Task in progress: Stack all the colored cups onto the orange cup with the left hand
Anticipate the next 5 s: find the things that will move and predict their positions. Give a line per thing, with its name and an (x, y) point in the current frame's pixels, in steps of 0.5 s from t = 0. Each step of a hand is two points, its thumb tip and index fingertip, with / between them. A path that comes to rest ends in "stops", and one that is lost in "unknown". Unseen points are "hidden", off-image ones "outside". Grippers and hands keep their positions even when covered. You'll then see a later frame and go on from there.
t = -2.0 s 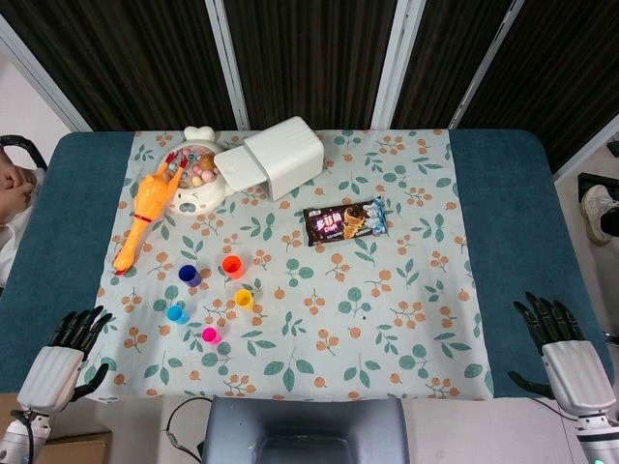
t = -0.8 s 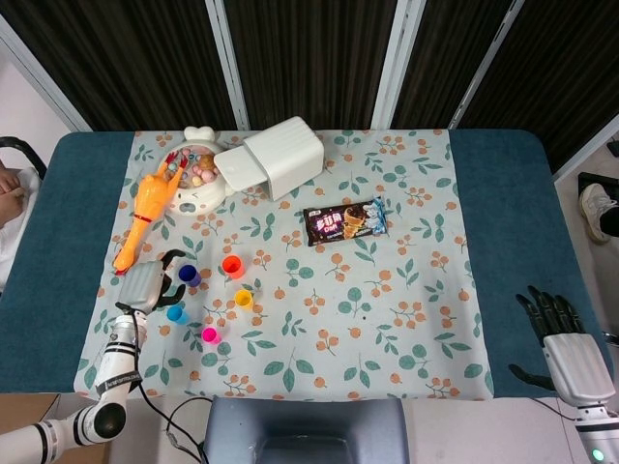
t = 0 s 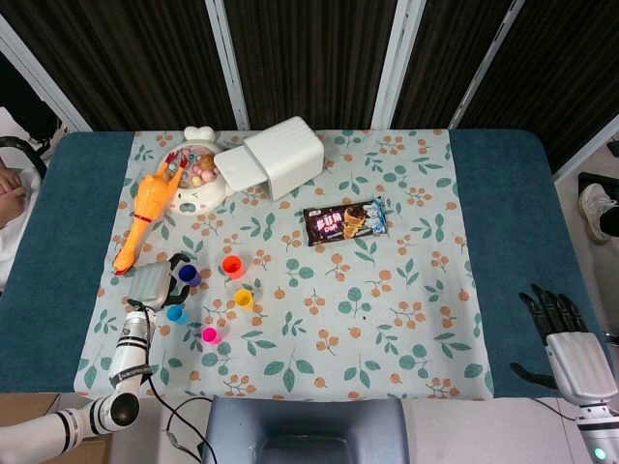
dark blue cup: (190, 276) (192, 276) (191, 268) (223, 252) (229, 261) stops
left robot hand: (188, 286)/(190, 260) (193, 284)/(194, 265) (192, 276)/(193, 257) (225, 262)/(226, 242) (230, 271)/(231, 250) (230, 275)/(226, 227) (242, 300)/(244, 252) (246, 316)/(252, 275) (248, 313)/(254, 285) (244, 309)/(249, 289) (242, 297)/(245, 279)

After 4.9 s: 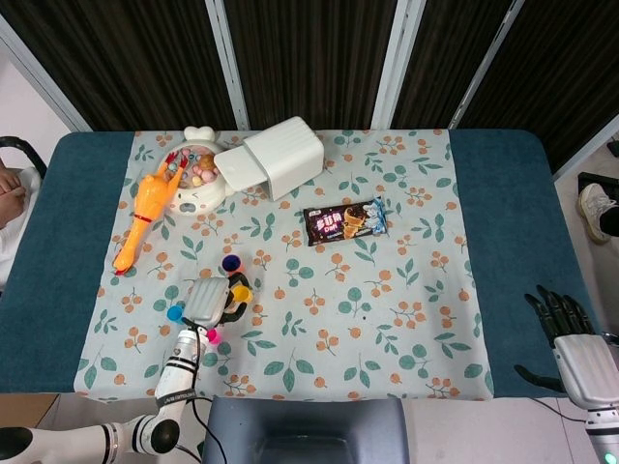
yellow cup: (242, 294) (231, 263) stops
light blue cup: (177, 314) hidden hidden hidden hidden (177, 314) (177, 314) (176, 312) (180, 298) (221, 254) (226, 251)
left robot hand: (244, 304)/(248, 285) (235, 273)/(236, 253) (232, 273)/(234, 253) (232, 272)/(233, 252) (229, 272)/(228, 231) (198, 311)/(202, 266) (179, 325)/(184, 295) (177, 321)/(180, 302) (181, 305)/(183, 287) (222, 263)/(223, 244) (228, 259)/(229, 241)

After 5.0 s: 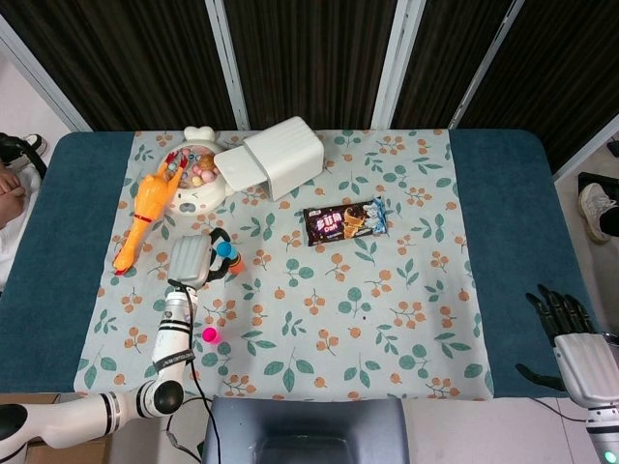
pink cup: (211, 335) (211, 335) (211, 335) (211, 335) (211, 335) (211, 335) (211, 335) (211, 335) (214, 322) (233, 259) (236, 253)
left robot hand: (228, 259)/(229, 241) (230, 264)/(231, 245) (233, 271)/(233, 234) (216, 328)/(222, 278) (206, 361)/(215, 315) (209, 349)/(217, 318) (209, 345)/(215, 323) (212, 344)/(217, 328) (215, 330)/(219, 313) (236, 267)/(237, 249) (239, 261)/(241, 245)

